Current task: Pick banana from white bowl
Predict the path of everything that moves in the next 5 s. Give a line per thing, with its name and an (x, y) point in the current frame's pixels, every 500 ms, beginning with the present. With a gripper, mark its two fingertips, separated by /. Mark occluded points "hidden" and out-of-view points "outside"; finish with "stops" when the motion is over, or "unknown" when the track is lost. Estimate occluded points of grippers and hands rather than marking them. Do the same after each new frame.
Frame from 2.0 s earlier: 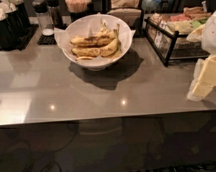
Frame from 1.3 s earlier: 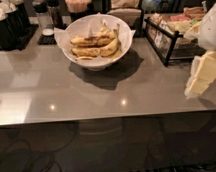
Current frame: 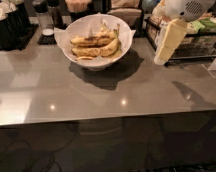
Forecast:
robot gripper with yellow fingers: (158, 63)/(153, 13) (144, 56)/(139, 12) (131, 49)/(124, 11) (127, 47)/(122, 9) (116, 44)/(112, 8) (105, 42)/(100, 9) (98, 43)/(94, 11) (100, 46)/(97, 14) (102, 48)/(101, 17) (98, 44)/(98, 26) (96, 41)/(97, 32)

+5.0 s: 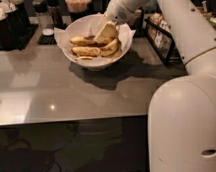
brown-spotted banana: (95, 39) (95, 38) (95, 39) (95, 39) (95, 39) (95, 39) (95, 39) (95, 39) (95, 39) (96, 38) (102, 33)
robot gripper with yellow fingers: (96, 41)/(97, 32) (96, 41)/(97, 32) (97, 41)/(97, 32) (96, 41)/(97, 31) (98, 45)/(98, 26) (100, 48)/(99, 24) (99, 48)/(99, 26) (99, 48)/(99, 29) (98, 47)/(98, 35) (99, 46)/(100, 35) (103, 41)/(104, 32)

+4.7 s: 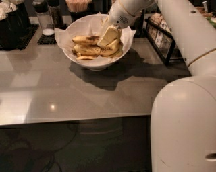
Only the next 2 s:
brown-spotted banana: (97, 38) (104, 31) (111, 23) (118, 21) (125, 30)
robot gripper with yellow fingers: (100, 45)/(100, 36) (105, 39)/(106, 30) (110, 33)/(111, 24) (116, 32)/(117, 23) (121, 43)/(124, 33)

